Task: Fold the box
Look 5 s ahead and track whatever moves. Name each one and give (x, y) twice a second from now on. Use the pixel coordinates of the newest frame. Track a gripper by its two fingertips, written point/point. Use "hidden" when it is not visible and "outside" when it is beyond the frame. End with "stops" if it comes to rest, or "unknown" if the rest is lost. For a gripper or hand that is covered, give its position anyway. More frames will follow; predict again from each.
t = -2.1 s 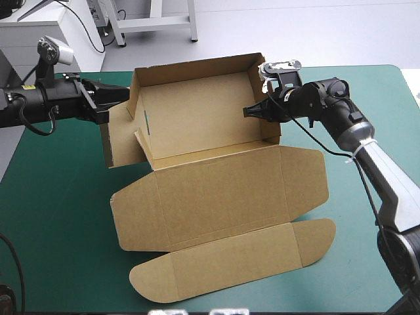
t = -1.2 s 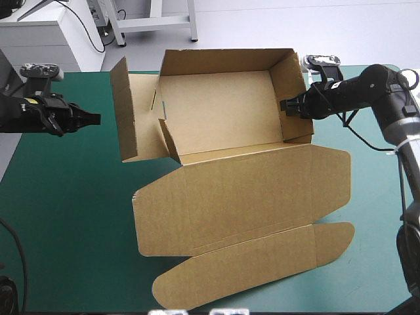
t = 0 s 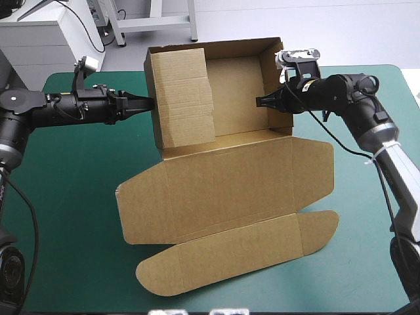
brown cardboard box: (225, 169) (222, 166) (221, 168) (217, 172) (211, 171) (213, 172) (213, 170) (212, 168) (218, 170) (215, 171) (211, 168)
left gripper: (154, 102)/(154, 106) (164, 97)/(164, 102) (156, 102)/(164, 105) (132, 105)/(158, 105) (139, 104)/(146, 105) (140, 105)/(147, 106) (140, 103)/(146, 103) (140, 100)/(146, 101) (146, 103)/(152, 104) (133, 101)/(151, 102) (116, 99)/(148, 101)
right gripper: (276, 93)/(281, 93) (274, 93)/(280, 93) (272, 94)/(277, 93) (264, 97)/(269, 96) (263, 99)/(268, 98) (264, 100)/(269, 100) (264, 99)/(269, 98) (264, 97)/(269, 97) (267, 100)/(273, 100) (267, 99)/(272, 98) (266, 95)/(272, 95)

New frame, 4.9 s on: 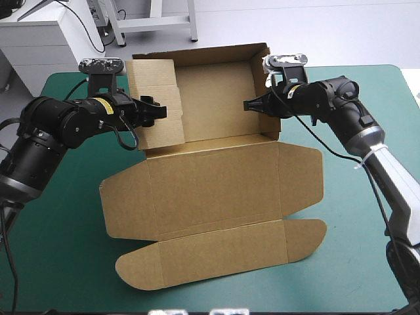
brown cardboard box: (211, 170) (214, 165) (222, 162) (222, 157) (223, 165) (224, 190) (225, 215) (222, 222) (218, 224) (217, 224) (221, 225)
left gripper: (117, 98)/(148, 100) (117, 104)/(149, 106) (148, 115)/(156, 115) (149, 112)/(156, 112) (152, 118)/(158, 119) (157, 136)/(163, 137) (163, 153)/(168, 154) (151, 143)/(164, 146) (137, 127)/(158, 131) (99, 143)/(119, 149) (69, 173)/(85, 179)
right gripper: (265, 96)/(270, 96) (269, 93)/(275, 92) (273, 92)/(278, 91) (274, 90)/(280, 90) (274, 99)/(279, 99) (272, 123)/(277, 122) (270, 146)/(275, 145) (265, 151)/(282, 146) (259, 152)/(291, 143) (257, 153)/(291, 144) (259, 151)/(284, 144)

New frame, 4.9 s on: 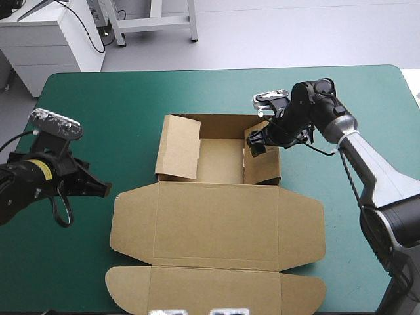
brown cardboard box: (217, 224) (232, 224) (273, 206) (317, 187) (358, 170) (359, 169) stops
left gripper: (68, 159)/(87, 165) (70, 211)/(81, 215) (70, 221)/(80, 226) (69, 220)/(80, 224) (69, 219)/(80, 223) (72, 221)/(82, 226) (74, 223)/(85, 228) (79, 227)/(90, 232) (87, 232)/(98, 237) (94, 237)/(105, 242) (96, 247)/(107, 253)
right gripper: (256, 153)/(289, 144) (267, 145)/(272, 143) (300, 126)/(305, 125) (363, 125)/(365, 126) (418, 124)/(419, 126) (399, 122)/(414, 123) (380, 119)/(407, 119) (361, 143)/(396, 139) (342, 196)/(378, 188) (325, 246)/(361, 234) (326, 248)/(362, 238)

